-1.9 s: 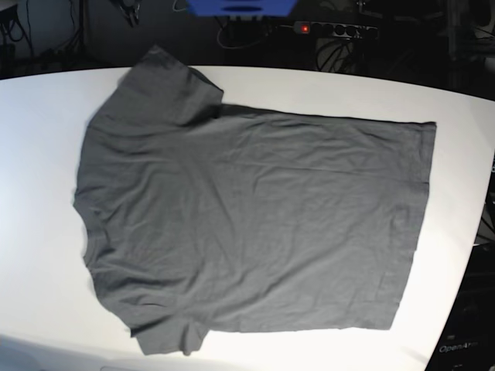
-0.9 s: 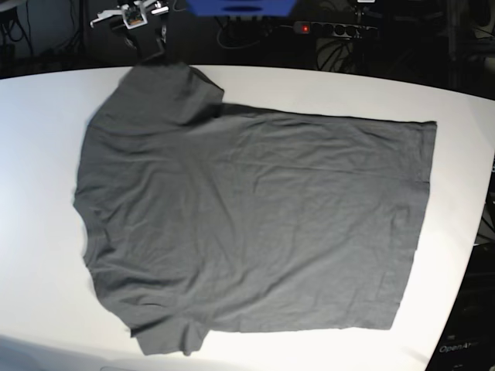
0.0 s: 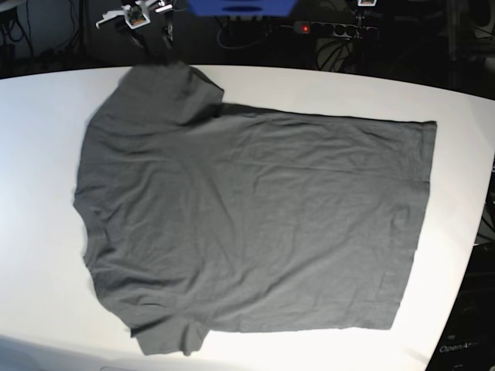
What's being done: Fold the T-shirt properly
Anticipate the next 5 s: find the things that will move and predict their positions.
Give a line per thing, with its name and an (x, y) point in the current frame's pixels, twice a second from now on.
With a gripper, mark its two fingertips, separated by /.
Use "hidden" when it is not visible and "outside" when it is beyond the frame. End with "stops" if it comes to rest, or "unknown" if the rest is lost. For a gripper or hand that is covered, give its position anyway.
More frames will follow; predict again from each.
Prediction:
robot's left gripper: (357, 25)/(356, 25) (358, 23)/(357, 23) (359, 24)/(358, 24) (359, 43)/(359, 43) (361, 43)/(360, 43) (365, 43)/(364, 43) stops
robot's right gripper: (165, 48)/(145, 54) (160, 53)/(140, 59) (153, 53)/(133, 57) (156, 55)/(137, 58) (164, 57)/(146, 60) (161, 56)/(143, 59) (147, 55)/(129, 56) (149, 53)/(133, 54) (161, 54)/(144, 56) (161, 61)/(145, 63) (152, 60)/(135, 61)

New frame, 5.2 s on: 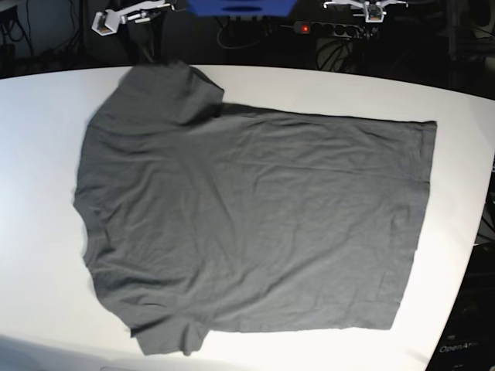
robot's left gripper: (365, 43)/(364, 43) (365, 43)/(364, 43) (364, 42)/(363, 42) (363, 22)/(362, 22) outside (382, 4)/(380, 4) (438, 92)/(437, 93) (453, 131)/(452, 132) (459, 127)/(445, 129) (460, 135)/(433, 138) (447, 139)/(421, 141)
robot's right gripper: (150, 60)/(133, 61) (152, 63)/(136, 65) (145, 63)/(144, 63) (145, 63)/(144, 63) (144, 63)/(144, 63) (146, 62)/(145, 63) (143, 63)/(142, 63) stops

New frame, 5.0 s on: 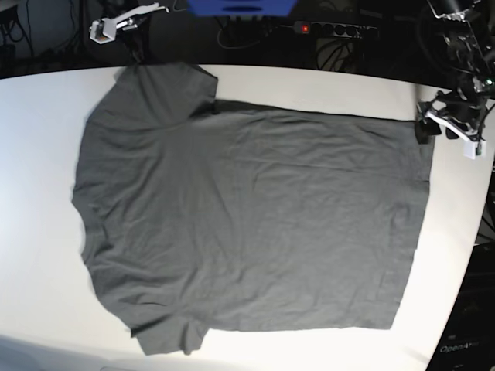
grey T-shirt: (237, 209) (236, 209) (236, 209) (236, 209) (236, 209) (236, 209) (235, 208) (235, 208) (235, 206) (235, 206) (241, 199)
robot's left gripper: (447, 139)/(421, 141) (443, 142)/(416, 144) (436, 149)/(411, 152) (428, 146)/(403, 147) (427, 136)/(402, 132) (418, 130)/(410, 129) (411, 130)/(408, 130) (413, 128)/(411, 127) (410, 123)/(408, 123) (407, 122)/(405, 122) (413, 107)/(410, 106)
robot's right gripper: (140, 63)/(139, 63) (141, 66)/(140, 66) (141, 67)/(140, 67) (141, 67)/(140, 67) (142, 68)/(141, 68) (142, 68)/(141, 68) (139, 69)/(138, 69) (134, 70)/(133, 70) (128, 76)/(127, 77) (117, 95)/(116, 95) (114, 125)/(113, 126)

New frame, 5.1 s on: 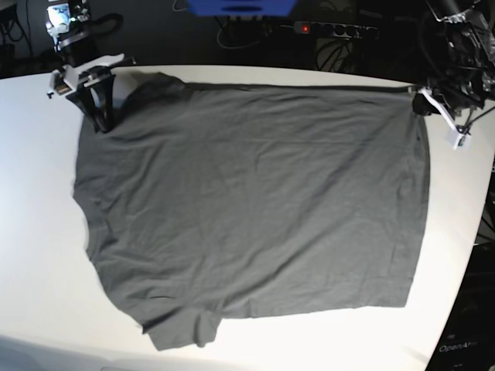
grey T-shirt: (242, 197) (243, 209) (244, 221) (246, 230) (247, 234) (247, 240) stops
robot's left gripper: (419, 104)/(416, 104) (427, 121)/(425, 120) (424, 159)/(422, 159) (430, 182)/(428, 182) (437, 210)/(435, 210) (429, 211)/(426, 211) (421, 212)/(418, 212) (422, 212)/(419, 212) (422, 211)/(419, 211) (426, 207)/(423, 207) (426, 218)/(424, 218)
robot's right gripper: (105, 131)/(104, 131) (87, 152)/(86, 152) (86, 179)/(85, 179) (87, 200)/(86, 200) (92, 214)/(91, 214) (90, 231)/(89, 232) (114, 246)/(113, 246) (123, 255)/(122, 255) (144, 260)/(143, 260) (147, 260)/(146, 261) (145, 266)/(144, 267)

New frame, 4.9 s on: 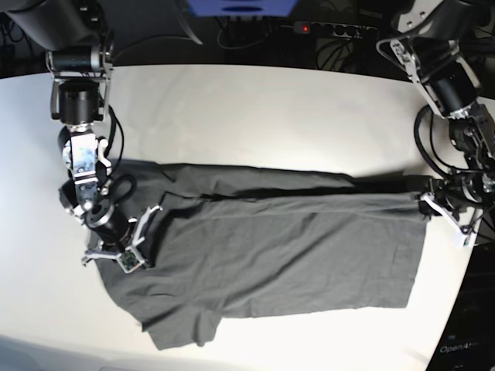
robot's left gripper: (425, 209)/(423, 209) (429, 231)/(426, 231) (431, 235)/(428, 235) (430, 236)/(427, 236) (436, 237)/(419, 239) (444, 229)/(406, 231) (434, 220)/(395, 222) (426, 219)/(388, 219) (408, 226)/(400, 226) (411, 223)/(410, 223) (400, 220)/(398, 220)
robot's right gripper: (145, 266)/(144, 266) (145, 260)/(144, 261) (141, 270)/(140, 271) (137, 270)/(136, 271) (137, 270)/(136, 270) (138, 254)/(137, 254) (126, 243)/(115, 249) (126, 242)/(106, 252) (114, 220)/(114, 220) (108, 218)/(107, 218) (114, 214)/(113, 214)

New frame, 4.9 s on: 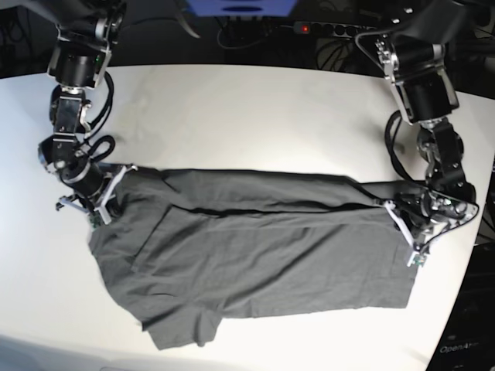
grey T-shirt: (247, 245) (247, 245) (243, 243) (238, 240) (237, 231) (231, 217) (220, 204) (211, 192) (207, 185) stops
robot's left gripper: (400, 224)/(398, 224) (394, 212)/(392, 211) (396, 207)/(395, 206) (390, 197)/(388, 197) (384, 177)/(382, 176) (374, 163)/(373, 162) (359, 147)/(358, 147) (353, 135)/(351, 134) (356, 133)/(355, 132) stops
robot's right gripper: (116, 214)/(115, 214) (109, 211)/(108, 211) (99, 200)/(98, 200) (84, 188)/(83, 188) (84, 180)/(83, 180) (76, 163)/(76, 163) (65, 144)/(64, 144) (55, 130)/(54, 131) (49, 120)/(48, 120) (51, 121)/(50, 121) (56, 125)/(55, 126)

